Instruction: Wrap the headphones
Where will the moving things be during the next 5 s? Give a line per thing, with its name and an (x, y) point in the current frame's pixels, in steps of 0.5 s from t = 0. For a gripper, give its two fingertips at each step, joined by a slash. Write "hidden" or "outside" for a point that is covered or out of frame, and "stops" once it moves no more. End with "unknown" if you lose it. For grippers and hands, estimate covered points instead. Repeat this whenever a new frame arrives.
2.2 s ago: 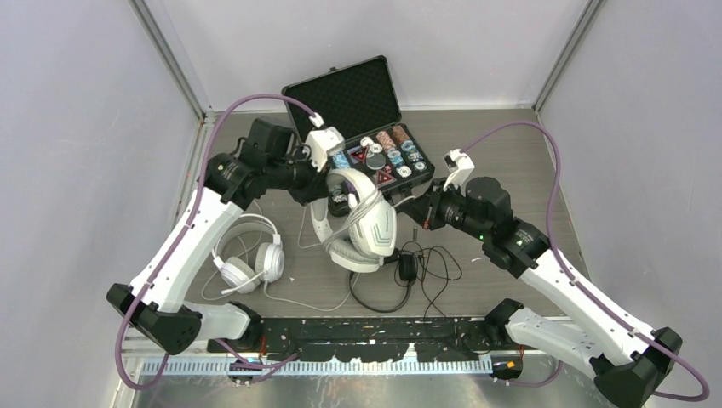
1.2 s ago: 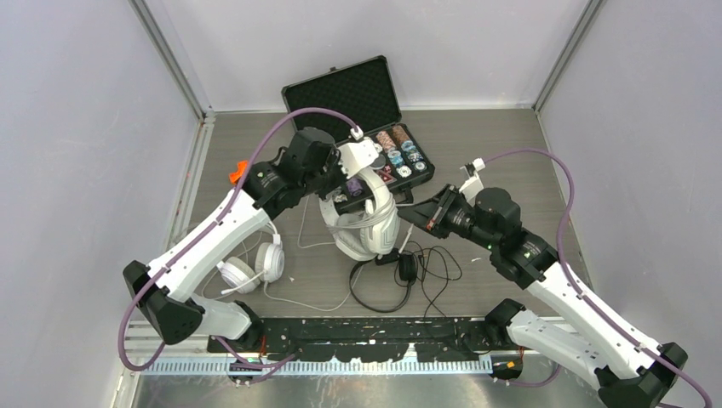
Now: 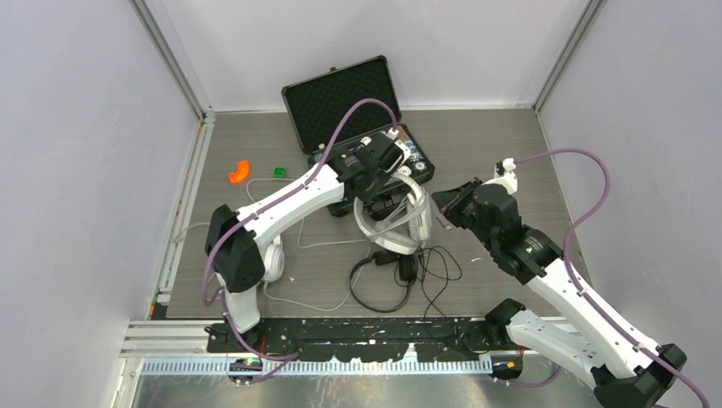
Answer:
large white-grey headphones: (394, 214) (388, 223) (389, 214) (395, 183) (398, 164) (398, 151) (399, 148) (396, 154) (384, 179) (384, 204) (405, 203)
black wired headphones: (382, 282) (382, 290) (381, 296) stops
robot's left gripper: (362, 189)/(364, 191) (359, 195)/(360, 196) (356, 203)/(358, 204) (359, 182)/(361, 183) (361, 163)/(363, 163) (361, 154)/(363, 154) (363, 150)/(365, 150) (362, 151)/(364, 151) (355, 173)/(357, 173) (363, 178)/(364, 180) (371, 165)/(372, 167)
robot's right gripper: (435, 196)/(435, 196) (431, 186)/(434, 188) (452, 174)/(466, 180) (419, 194)/(435, 188) (408, 209)/(421, 197) (401, 226)/(411, 211) (395, 232)/(405, 217) (404, 217)/(404, 217) (424, 172)/(424, 172) (431, 181)/(431, 181) (437, 175)/(437, 175)

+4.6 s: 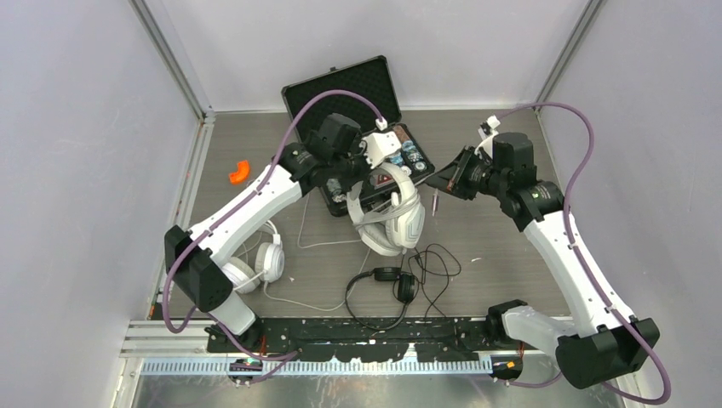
large white-grey headphones: (386, 210) (413, 200) (435, 201) (445, 205) (447, 209) (453, 213) (460, 218) (462, 223) stops
robot's left gripper: (363, 174)/(364, 176) (381, 169)/(382, 170) (404, 185)/(406, 186) (411, 197)/(413, 197) (412, 202)/(413, 202) (420, 202)/(425, 203) (436, 185)/(446, 186) (440, 195)/(449, 196) (440, 196)/(449, 197) (440, 196)/(449, 197) (440, 188)/(452, 191)
robot's right gripper: (430, 181)/(430, 181) (443, 172)/(443, 172) (465, 175)/(465, 175) (466, 177)/(466, 177) (463, 178)/(463, 178) (478, 187)/(478, 187) (486, 195)/(488, 197) (487, 196)/(489, 198) (489, 194)/(491, 197) (486, 193)/(488, 195) (490, 175)/(500, 185)

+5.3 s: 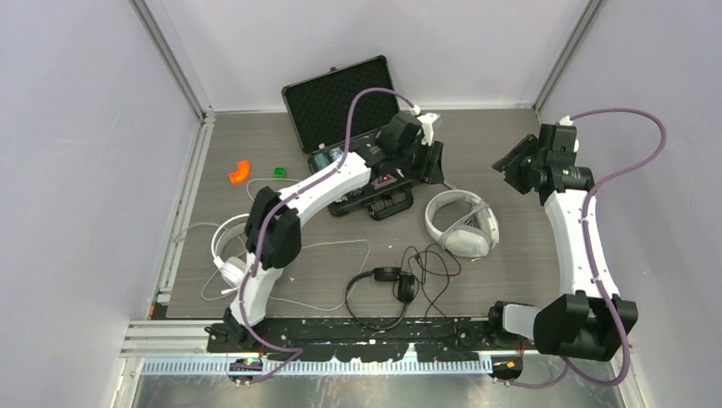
large white-grey headphones: (461, 223) (461, 223) (466, 218) (478, 205) (491, 191) (499, 183) stops
robot's left gripper: (431, 177)/(443, 181) (383, 178)/(397, 183) (351, 191)/(365, 197) (342, 189)/(357, 195) (339, 190)/(353, 195) (337, 190)/(352, 196) (331, 192)/(346, 197) (322, 195)/(337, 200) (294, 199)/(325, 206) (284, 222)/(315, 236) (264, 212)/(299, 226)
robot's right gripper: (494, 168)/(505, 179) (447, 212)/(459, 220) (445, 224)/(456, 232) (463, 208)/(472, 215) (478, 185)/(485, 191) (473, 168)/(480, 173) (477, 180)/(482, 183) (479, 181)/(485, 185) (449, 164)/(468, 172) (399, 242)/(418, 238) (380, 272)/(393, 251)

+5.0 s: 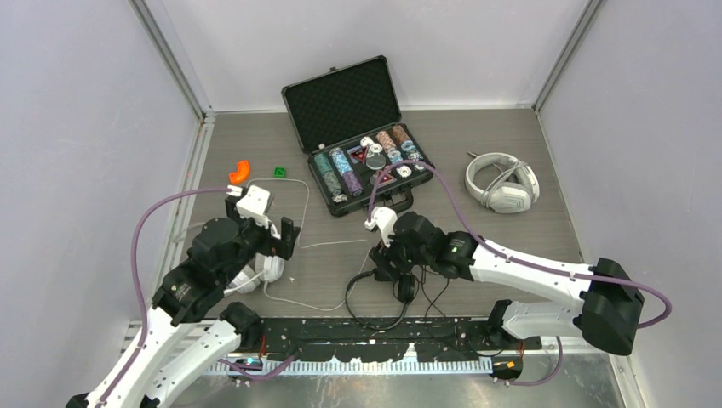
black wired headphones: (381, 296) (380, 295) (370, 280) (356, 228) (358, 212) (357, 205) (358, 205) (355, 205) (353, 205) (343, 201) (341, 211)
robot's left gripper: (266, 212)/(300, 227) (258, 212)/(293, 225) (260, 213)/(292, 224) (290, 203)/(318, 209) (314, 205)/(336, 210) (330, 194)/(336, 196) (329, 183)/(341, 187) (328, 184)/(335, 187) (328, 188)/(328, 188) (312, 179)/(312, 179) (311, 184)/(311, 184)
robot's right gripper: (380, 268)/(394, 249) (381, 285)/(386, 261) (380, 264)/(384, 256) (373, 218)/(381, 213) (380, 210)/(388, 207) (379, 203)/(388, 201) (380, 206)/(389, 205) (381, 204)/(390, 203) (372, 205)/(395, 201) (378, 224)/(402, 211) (376, 245)/(392, 220)

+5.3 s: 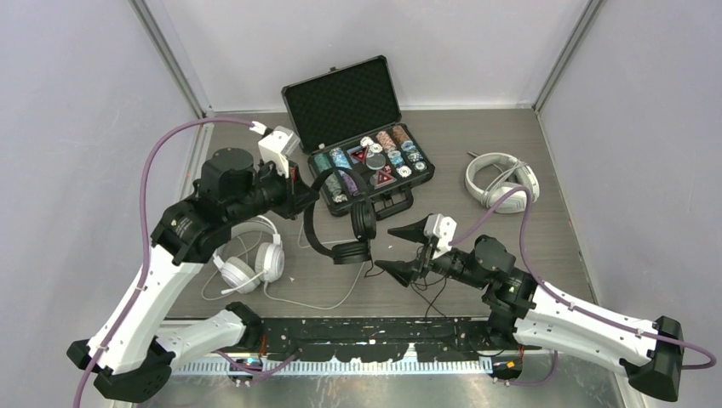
black wired headphones: (341, 216) (345, 219) (347, 211) (350, 221) (349, 248) (344, 270) (339, 267) (336, 255) (333, 242) (334, 230) (336, 225)
robot's left gripper: (318, 193)/(318, 193) (324, 197)/(324, 197) (325, 190)/(325, 191) (331, 194)/(332, 194) (341, 221)/(341, 221) (341, 244)/(342, 245) (330, 243)/(330, 243) (314, 232)/(314, 232) (307, 221)/(307, 221) (303, 211)/(303, 211) (305, 210)/(305, 210)
robot's right gripper: (375, 260)/(387, 231) (370, 279)/(374, 247) (366, 284)/(369, 253) (367, 272)/(370, 259) (367, 241)/(367, 241) (367, 212)/(367, 212) (375, 206)/(375, 206) (375, 203)/(375, 203) (358, 210)/(358, 210) (363, 211)/(363, 211) (373, 198)/(373, 198)

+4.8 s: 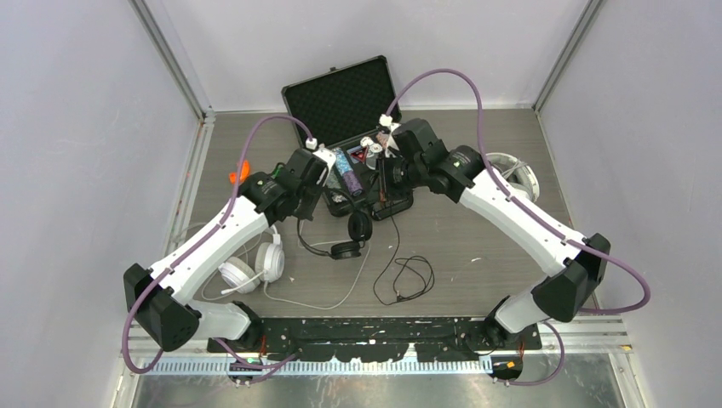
black wired headphones: (335, 224) (339, 219) (345, 208) (351, 197) (355, 178) (358, 168) (361, 163) (363, 165) (362, 168) (355, 169) (346, 159)
robot's left gripper: (305, 207)/(305, 207) (305, 210)/(305, 210) (312, 210)/(312, 210) (322, 193)/(322, 193) (326, 176)/(326, 176) (330, 168)/(330, 168) (332, 167)/(332, 167) (334, 166)/(334, 166) (337, 169)/(337, 169) (329, 171)/(329, 171) (318, 162)/(318, 162)
robot's right gripper: (369, 199)/(369, 199) (361, 206)/(361, 206) (343, 211)/(343, 211) (336, 222)/(337, 222) (353, 226)/(356, 225) (358, 225)/(360, 223) (356, 231)/(362, 226) (354, 231)/(357, 228) (370, 224)/(370, 224) (391, 212)/(391, 212) (385, 223)/(385, 223)

